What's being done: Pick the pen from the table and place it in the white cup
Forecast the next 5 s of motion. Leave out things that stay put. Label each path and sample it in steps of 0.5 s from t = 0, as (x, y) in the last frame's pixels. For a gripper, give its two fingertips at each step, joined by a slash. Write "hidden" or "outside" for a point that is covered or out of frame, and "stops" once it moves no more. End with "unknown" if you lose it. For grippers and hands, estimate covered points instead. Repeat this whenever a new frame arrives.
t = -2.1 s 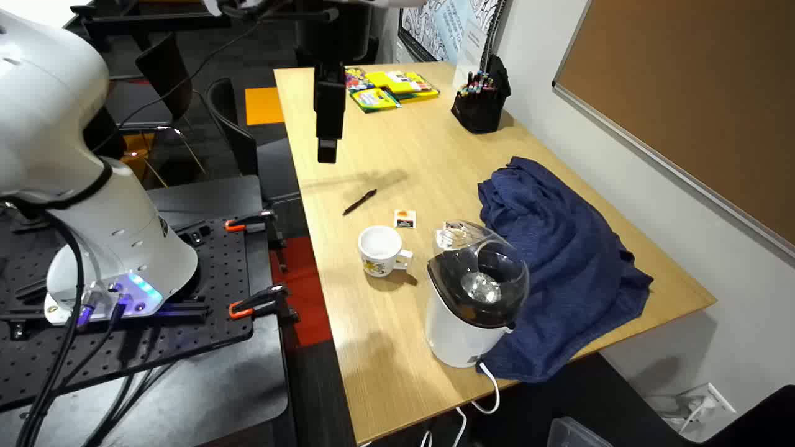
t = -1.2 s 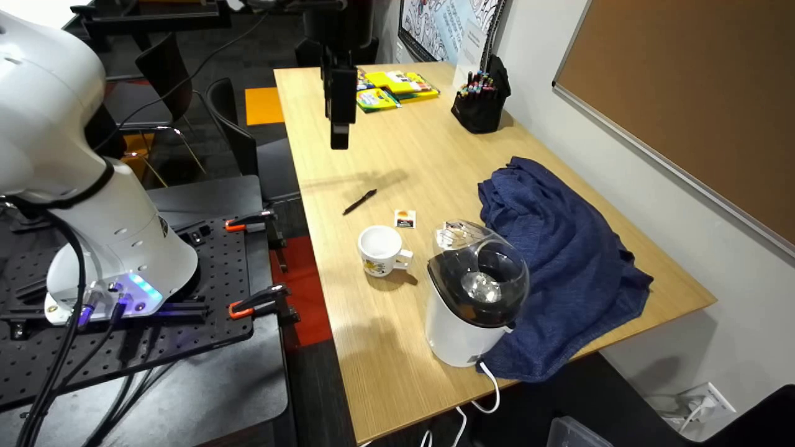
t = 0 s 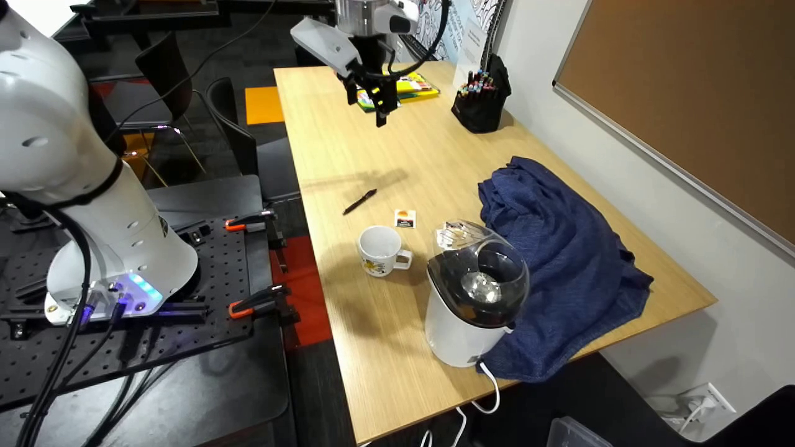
black pen: (360, 201) (360, 201) (360, 201) (360, 201) (360, 201) (360, 201) (360, 201) (360, 201) (360, 201) (366, 196) (378, 184)
gripper: (382, 124)/(355, 104) (380, 143)/(354, 127) (372, 159)/(348, 142) (372, 158)/(348, 143) (366, 165)/(342, 151) (371, 182)/(347, 167) (372, 195)/(349, 179) (370, 202)/(353, 189) (370, 204)/(354, 192) (367, 201)/(361, 197) (364, 186)/(362, 183)

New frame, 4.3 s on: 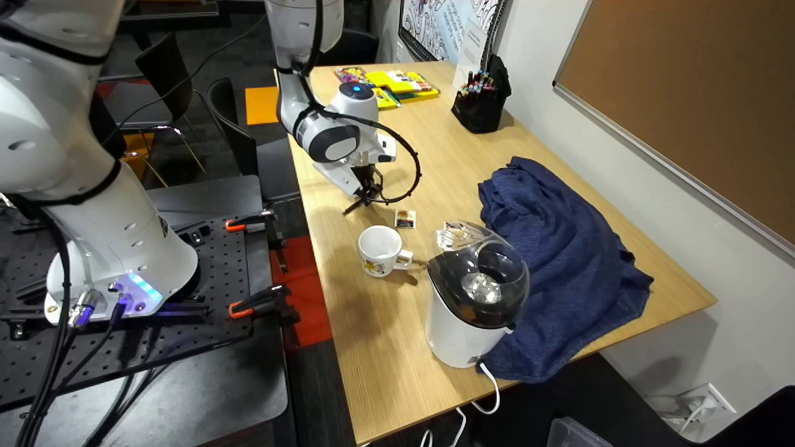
black pen: (360, 201) (372, 189) (384, 177) (396, 166) (408, 159) (419, 151) (415, 149) (434, 158) stops
gripper: (369, 203)/(357, 194) (365, 196)/(363, 194) (376, 178)/(374, 176) (406, 165)/(403, 163) (429, 159)/(427, 157) (427, 150)/(425, 148) (423, 148)/(421, 145) (440, 158)/(440, 156) (445, 164)/(445, 162) (438, 163)/(438, 161) (436, 161)/(435, 159)

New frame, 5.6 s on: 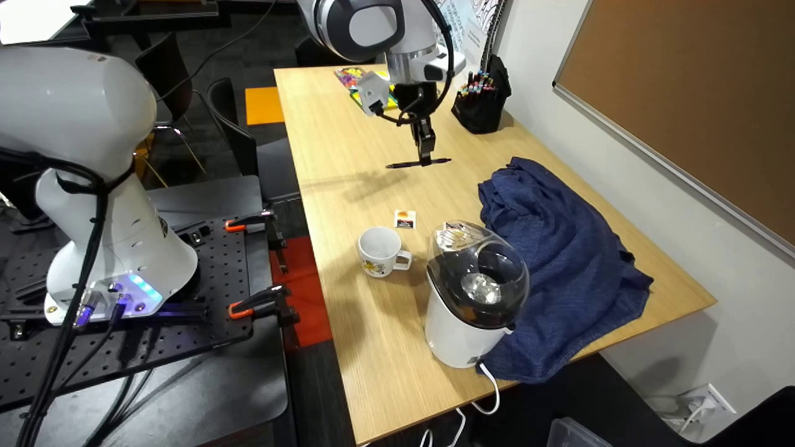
black pen: (419, 163) (421, 158) (431, 147) (443, 154) (456, 154) (470, 153) (457, 159) (429, 170) (420, 182) (411, 194) (409, 210)
gripper: (427, 164)/(426, 161) (429, 161)/(428, 158) (440, 149)/(438, 147) (453, 157)/(451, 154) (461, 156)/(460, 154) (477, 152)/(477, 150) (462, 158)/(463, 157) (429, 168)/(433, 168) (423, 183)/(428, 184) (411, 193)/(415, 193) (408, 208)/(413, 209)

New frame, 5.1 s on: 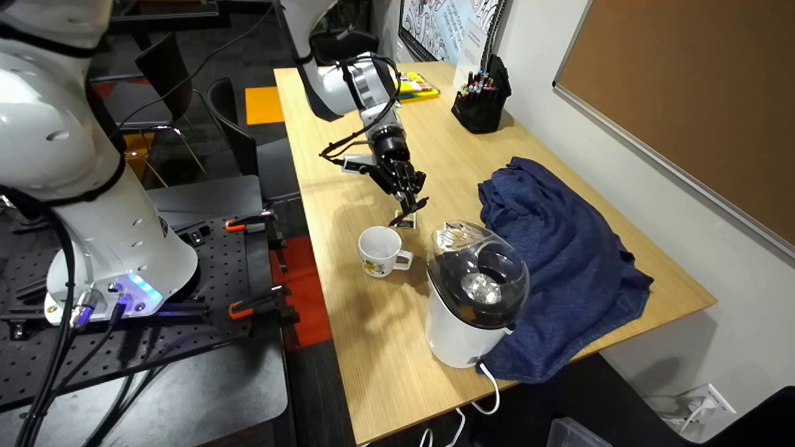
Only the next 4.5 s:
black pen: (409, 212) (405, 224) (397, 235) (389, 245) (381, 255) stops
gripper: (408, 211)/(413, 211) (405, 224)/(410, 224) (397, 226)/(410, 227) (389, 219)/(418, 222) (396, 197)/(431, 199) (400, 164)/(441, 165) (400, 148)/(443, 149) (428, 159)/(460, 154) (447, 171)/(463, 160) (437, 170)/(442, 155)

